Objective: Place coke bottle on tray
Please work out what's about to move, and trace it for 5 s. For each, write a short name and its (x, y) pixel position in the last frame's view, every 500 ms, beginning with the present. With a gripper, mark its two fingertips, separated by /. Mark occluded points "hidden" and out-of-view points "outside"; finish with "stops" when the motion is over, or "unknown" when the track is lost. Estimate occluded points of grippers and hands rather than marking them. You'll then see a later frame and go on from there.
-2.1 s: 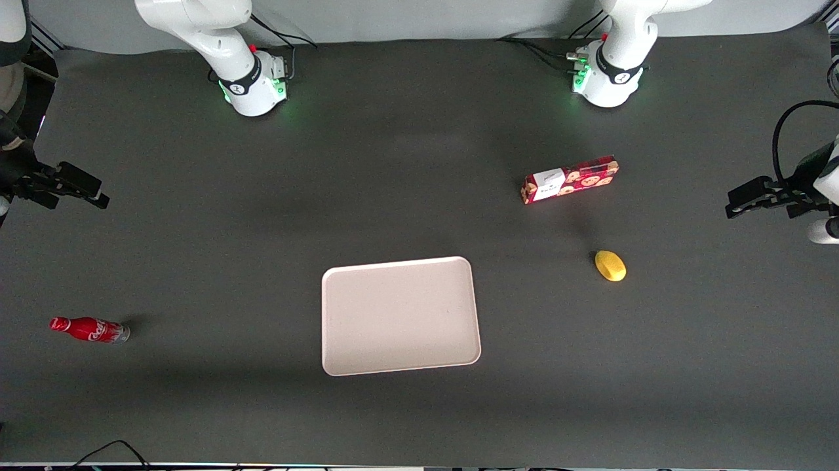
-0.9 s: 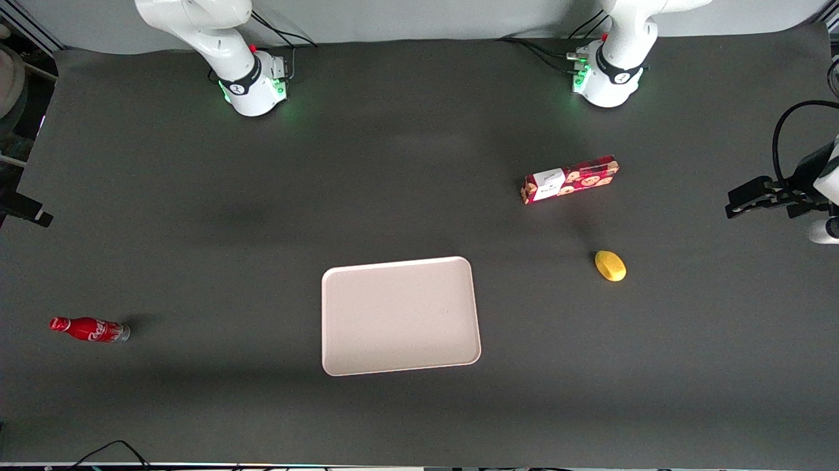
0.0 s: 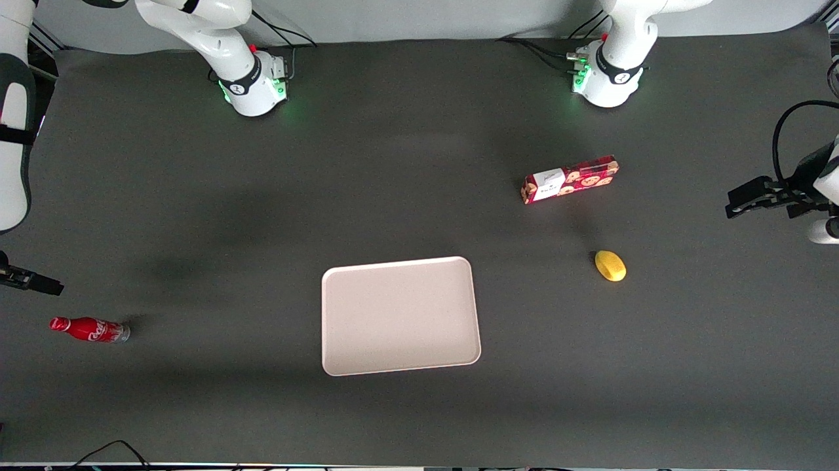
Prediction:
red coke bottle: (93, 330) (93, 330) (93, 330) (93, 330) (93, 330) (90, 330) (74, 322) (33, 282) (21, 211) (94, 217) (208, 260)
gripper: (19, 281)/(60, 292) (32, 305)/(67, 318) (41, 315)/(74, 328) (50, 318)/(82, 331) (56, 321)/(81, 330) (64, 324)/(74, 328) (52, 324)/(63, 328) outside outside (46, 200)/(58, 206) (176, 246)/(185, 254)

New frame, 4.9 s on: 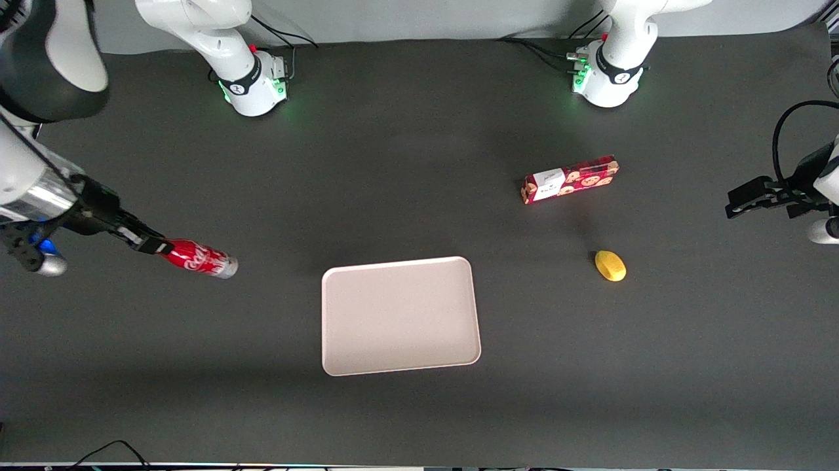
red coke bottle: (198, 258) (267, 280) (307, 297) (324, 315) (332, 321) stops
gripper: (162, 242)/(171, 250) (246, 265)/(254, 274) (293, 280)/(300, 290) (308, 300)/(313, 311) (316, 305)/(322, 315) (312, 302)/(325, 328) (301, 307)/(315, 340) (221, 299)/(249, 329) (124, 242)/(167, 255) (111, 187)/(154, 192) (75, 178)/(119, 178)

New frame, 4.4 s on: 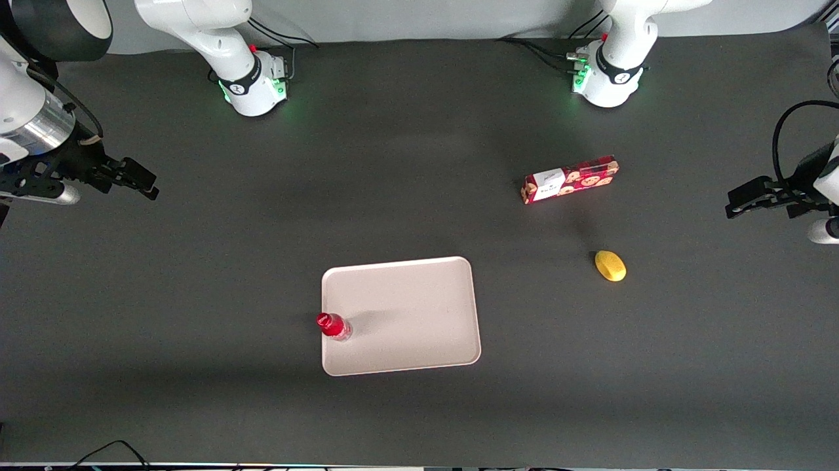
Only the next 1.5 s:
gripper: (112, 191)/(155, 196) (84, 182)/(127, 182) (69, 170)/(114, 170) (70, 181)/(116, 182)

